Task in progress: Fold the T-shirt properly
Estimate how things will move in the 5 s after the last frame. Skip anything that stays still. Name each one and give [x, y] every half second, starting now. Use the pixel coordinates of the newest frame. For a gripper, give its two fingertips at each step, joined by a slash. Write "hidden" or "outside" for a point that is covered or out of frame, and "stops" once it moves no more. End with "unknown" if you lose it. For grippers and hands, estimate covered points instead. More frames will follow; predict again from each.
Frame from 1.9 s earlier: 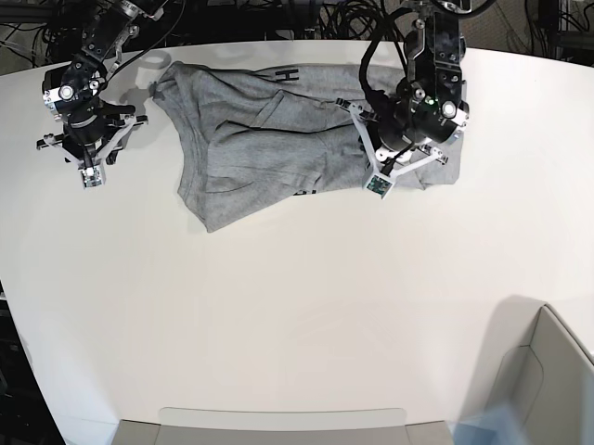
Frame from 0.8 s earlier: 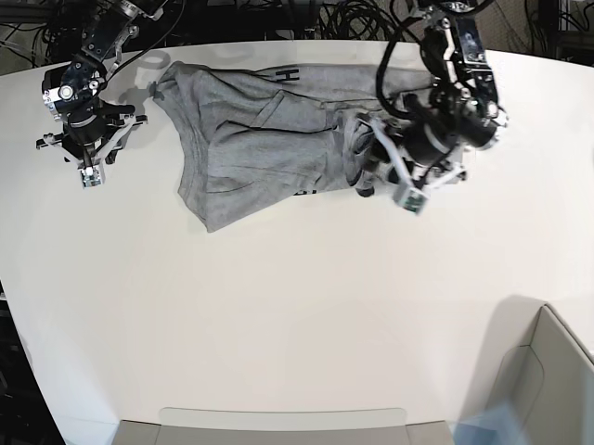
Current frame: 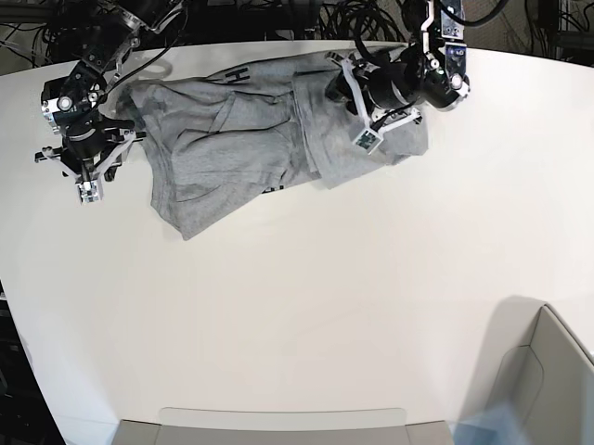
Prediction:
grey printed T-shirt: [269, 131] [271, 133] [272, 133] [273, 133] [282, 134] [270, 144] [260, 148] [255, 148] [249, 149] [220, 181] [244, 181]
robot's left gripper: [339, 94]/[339, 94] [357, 104]/[357, 104] [357, 104]/[357, 104] [357, 104]/[357, 104] [358, 113]/[358, 113] [350, 146]/[350, 146] [307, 117]/[307, 117] [309, 117]/[309, 117] [331, 145]/[331, 145] [411, 141]/[411, 141] [413, 127]/[413, 127]
robot's right gripper: [105, 175]/[91, 177] [79, 166]/[51, 167] [148, 184]/[122, 189] [170, 163]/[151, 164] [227, 153]/[219, 155] [194, 173]/[189, 174] [186, 175]/[182, 175] [183, 175]/[178, 175] [178, 176]/[173, 176] [134, 225]/[130, 225] [221, 220]/[215, 222]

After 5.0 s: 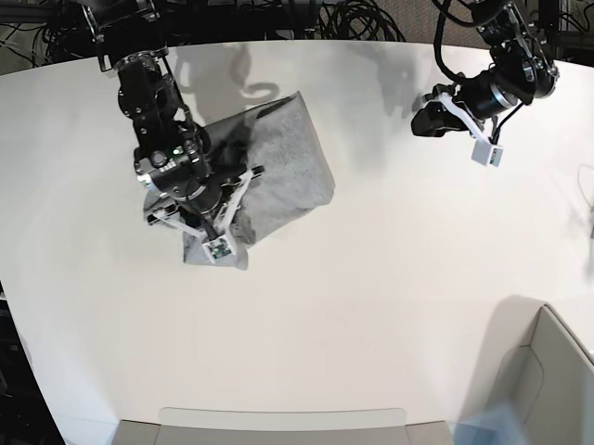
grey printed T-shirt: [244, 181] [261, 179] [272, 176] [292, 158] [296, 154] [296, 154] [297, 153] [303, 149] [301, 153] [271, 192] [251, 209]
robot's left gripper: [413, 127]/[413, 127] [411, 125]/[411, 125] [411, 125]/[411, 125] [411, 126]/[411, 126] [411, 125]/[411, 125] [411, 126]/[411, 126] [407, 128]/[407, 128] [407, 128]/[407, 128] [407, 133]/[407, 133] [407, 141]/[407, 141] [407, 141]/[407, 141]
robot's right gripper: [221, 220]/[215, 222] [267, 213]/[261, 216] [320, 167]/[309, 180] [331, 145]/[325, 161] [237, 250]/[236, 251] [245, 194]/[245, 195] [210, 239]/[209, 240] [268, 180]/[267, 181] [266, 157]/[266, 157] [236, 207]/[236, 207] [191, 210]/[191, 210]

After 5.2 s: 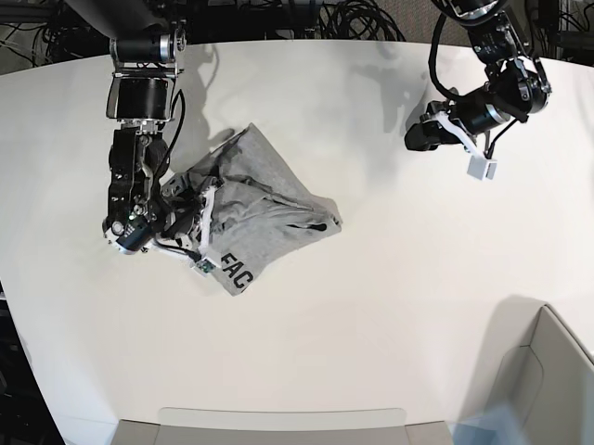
grey printed T-shirt: [246, 211] [291, 200] [291, 200] [291, 200] [292, 199] [293, 198] [297, 198] [308, 200] [313, 201] [337, 210] [377, 226]
robot's left gripper: [407, 141]/[407, 141] [407, 141]/[407, 141] [407, 141]/[407, 141] [407, 141]/[407, 141] [410, 143]/[410, 143] [313, 164]/[313, 164] [325, 149]/[325, 149] [365, 242]/[365, 242] [287, 219]/[287, 219] [314, 158]/[314, 158] [358, 235]/[358, 235]
robot's right gripper: [205, 215]/[205, 215] [288, 199]/[288, 199] [206, 255]/[205, 256] [313, 190]/[313, 190] [290, 251]/[290, 251] [248, 271]/[247, 271] [243, 227]/[243, 228] [258, 188]/[258, 189] [155, 229]/[154, 229] [119, 200]/[119, 200] [121, 199]/[120, 200]

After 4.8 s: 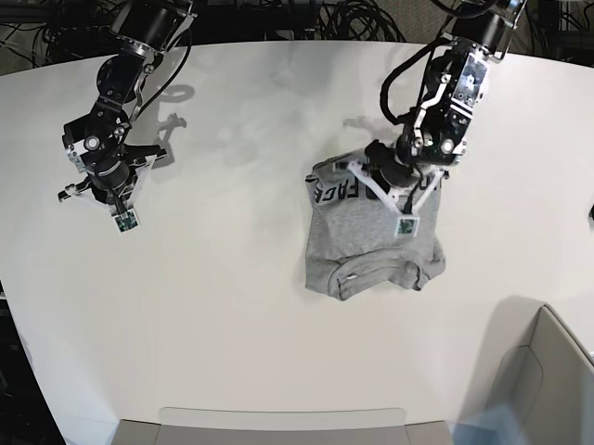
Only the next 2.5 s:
grey printed T-shirt: [374, 222] [381, 232] [448, 228] [492, 217] stops
robot's left gripper: [360, 189]/[360, 189] [350, 220]/[350, 220] [456, 205]/[456, 205] [495, 263]/[495, 263] [518, 153]/[518, 153] [500, 59]/[500, 59]
robot's right gripper: [121, 199]/[120, 199] [120, 194]/[120, 194] [122, 190]/[122, 191] [111, 217]/[111, 217] [119, 132]/[119, 133] [106, 39]/[106, 39]

